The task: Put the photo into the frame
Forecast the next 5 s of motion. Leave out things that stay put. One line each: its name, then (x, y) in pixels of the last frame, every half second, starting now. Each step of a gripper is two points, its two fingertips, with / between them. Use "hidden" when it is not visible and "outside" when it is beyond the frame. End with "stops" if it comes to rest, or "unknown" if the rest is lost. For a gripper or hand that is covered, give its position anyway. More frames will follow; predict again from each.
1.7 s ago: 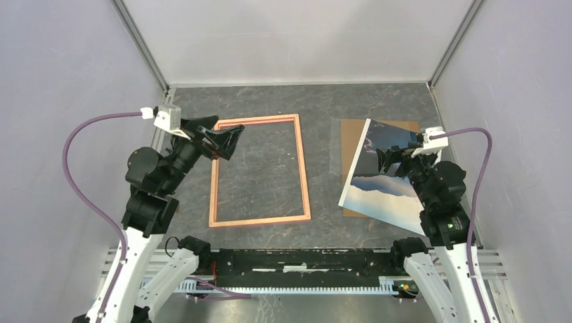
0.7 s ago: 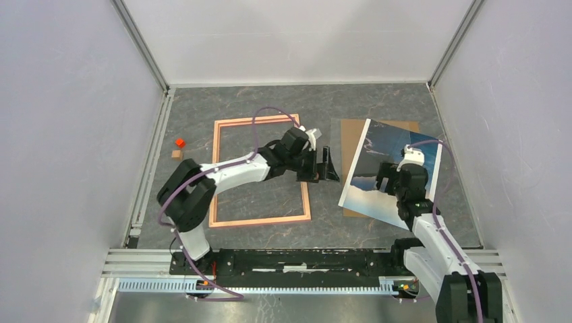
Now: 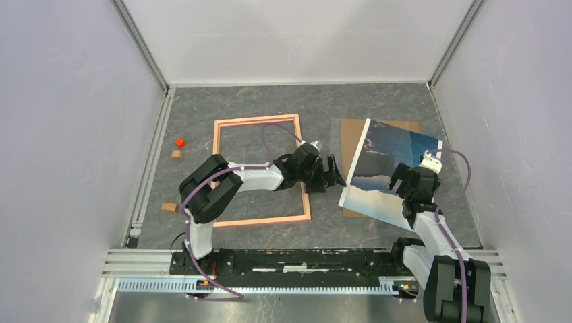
clear plastic pane: (373, 162) (373, 162) (373, 162) (373, 161) (325, 143) (221, 152) (220, 160) (238, 169) (249, 171) (254, 170) (257, 170)
robot's left gripper: (326, 190)/(345, 185) (334, 193)/(350, 184) (342, 188)/(348, 183) (337, 182)/(337, 182) (306, 146)/(306, 146) (208, 106)/(208, 106) (249, 139)/(249, 139) (275, 167)/(275, 167) (287, 174)/(287, 174) (302, 180)/(302, 180) (298, 181)/(298, 181)
robot's right gripper: (394, 180)/(417, 190) (385, 178)/(408, 187) (381, 177)/(403, 184) (380, 178)/(403, 185) (383, 180)/(407, 186) (377, 181)/(399, 186) (348, 183)/(367, 185) (346, 176)/(363, 178) (344, 184)/(361, 186) stops

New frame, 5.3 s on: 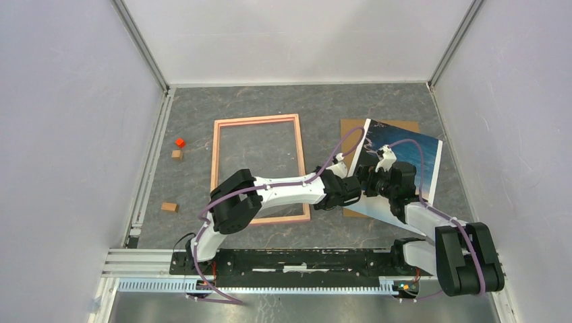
wooden picture frame: (258, 169) (257, 169) (257, 169) (256, 169) (248, 170) (248, 170) (260, 164) (274, 159) stops
clear plastic pane: (257, 170) (257, 169) (257, 169) (256, 169) (248, 170) (248, 170) (260, 164) (274, 159) stops
robot's left gripper: (296, 181)/(296, 181) (291, 178)/(304, 193) (295, 161)/(319, 179) (244, 134)/(274, 145) (237, 130)/(268, 140) (238, 130)/(269, 140) (240, 131)/(271, 141) (242, 131)/(271, 138) (221, 173)/(243, 165) (225, 185)/(240, 178) (230, 187)/(237, 183)
robot's right gripper: (343, 183)/(360, 182) (342, 183)/(359, 182) (325, 197)/(338, 195) (298, 211)/(308, 208) (284, 210)/(298, 205) (289, 201)/(301, 196) (303, 189)/(310, 186) (322, 178)/(340, 169) (307, 201)/(316, 195) (296, 208)/(303, 203) (293, 213)/(300, 208)

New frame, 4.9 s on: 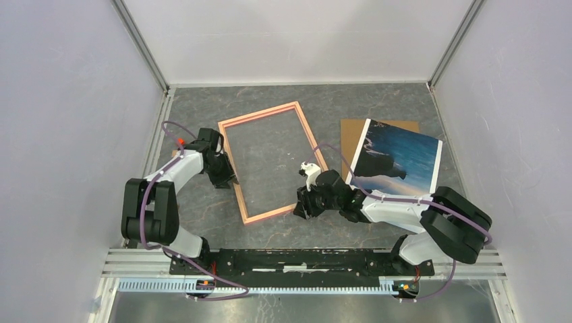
robot's left gripper: (230, 187)/(238, 183) (233, 187)/(235, 186) (234, 186)/(234, 186) (234, 186)/(234, 186) (234, 182)/(234, 182) (234, 182)/(234, 182) (236, 184)/(236, 184) (238, 202)/(238, 202) (229, 197)/(249, 185) (238, 180)/(259, 173) (248, 133)/(266, 120)
robot's right gripper: (293, 212)/(300, 207) (290, 213)/(298, 207) (282, 208)/(290, 203) (279, 209)/(287, 203) (279, 199)/(289, 193) (302, 177)/(321, 172) (330, 177)/(349, 176) (327, 183)/(345, 179) (325, 193)/(343, 190) (325, 179)/(341, 180) (324, 138)/(342, 137)

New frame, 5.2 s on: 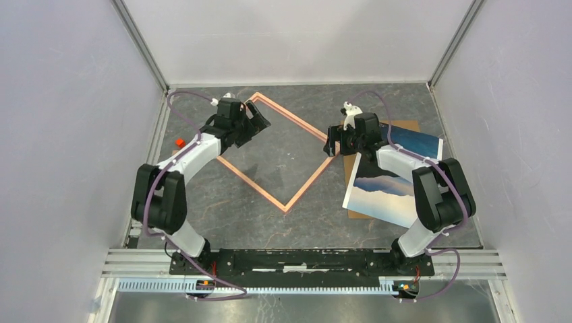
wooden picture frame: (270, 147) (270, 147) (272, 152) (279, 166) (285, 173) (286, 175) (283, 174) (279, 170) stops
clear plastic pane: (270, 147) (270, 147) (272, 152) (279, 166) (285, 173) (286, 175) (283, 174) (279, 170) stops
robot's left gripper: (250, 137)/(268, 123) (219, 117)/(236, 104) (219, 125)/(234, 112) (218, 164)/(231, 147) (221, 177)/(232, 158) (221, 178)/(231, 159) (220, 189)/(228, 169) (216, 205)/(225, 183) (182, 160)/(200, 141) (172, 152)/(196, 137) (168, 153)/(195, 140)
robot's right gripper: (325, 148)/(344, 144) (326, 153)/(344, 148) (324, 155)/(342, 150) (324, 157)/(341, 153) (327, 173)/(345, 170) (332, 174)/(350, 171) (328, 176)/(346, 173) (318, 148)/(336, 144) (277, 174)/(300, 168) (221, 198)/(238, 194) (218, 196)/(228, 193)

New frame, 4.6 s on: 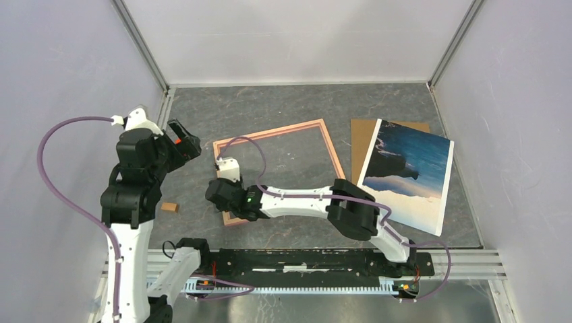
wooden picture frame: (278, 170) (278, 170) (278, 170) (282, 165) (281, 161) (276, 159) (274, 158) (274, 157) (274, 156) stops
clear plastic pane: (278, 170) (278, 170) (278, 170) (282, 165) (281, 161) (276, 159) (274, 158) (274, 157) (274, 156) stops
robot's left gripper: (171, 152)/(196, 138) (169, 153)/(196, 141) (173, 153)/(199, 141) (171, 164)/(198, 150) (190, 169)/(206, 151) (217, 180)/(225, 162) (228, 172)/(231, 157) (229, 169)/(231, 158) (231, 169)/(232, 157) (230, 162)/(230, 151) (228, 158)/(227, 148)
robot's right gripper: (217, 197)/(232, 193) (220, 197)/(228, 194) (220, 200)/(227, 197) (234, 202)/(239, 200) (236, 198)/(240, 196) (234, 197)/(238, 195) (233, 198)/(237, 196) (232, 197)/(237, 194) (242, 193)/(262, 177) (309, 152)/(332, 146) (301, 125)/(321, 119)

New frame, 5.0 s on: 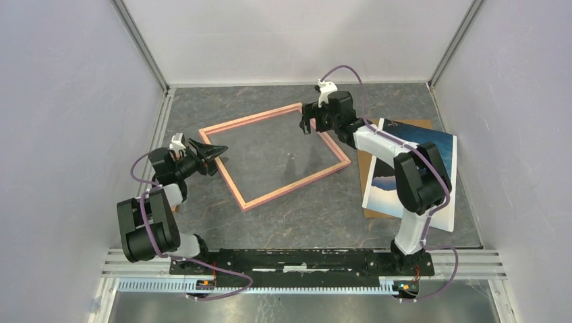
wooden picture frame: (273, 152) (272, 151) (272, 150) (271, 148) (271, 147) (271, 147) (268, 148) (264, 150) (263, 151) (263, 154) (260, 156)
clear plastic pane: (273, 152) (272, 151) (272, 150) (271, 148) (271, 147) (271, 147) (268, 148) (264, 150) (263, 151) (263, 154) (260, 156)
robot's left gripper: (228, 158)/(227, 147) (226, 156)/(226, 145) (226, 154)/(225, 145) (226, 147)/(221, 138) (225, 146)/(221, 137) (225, 146)/(221, 137) (225, 146)/(221, 137) (225, 145)/(221, 137) (225, 147)/(220, 137) (225, 154)/(223, 140) (222, 167)/(225, 149)
robot's right gripper: (302, 124)/(322, 118) (313, 134)/(326, 131) (311, 135)/(324, 133) (309, 136)/(323, 133) (309, 136)/(326, 131) (309, 138)/(327, 133) (307, 139)/(324, 134) (305, 141)/(320, 136) (299, 143)/(312, 138) (300, 144)/(315, 139) (304, 140)/(320, 134)

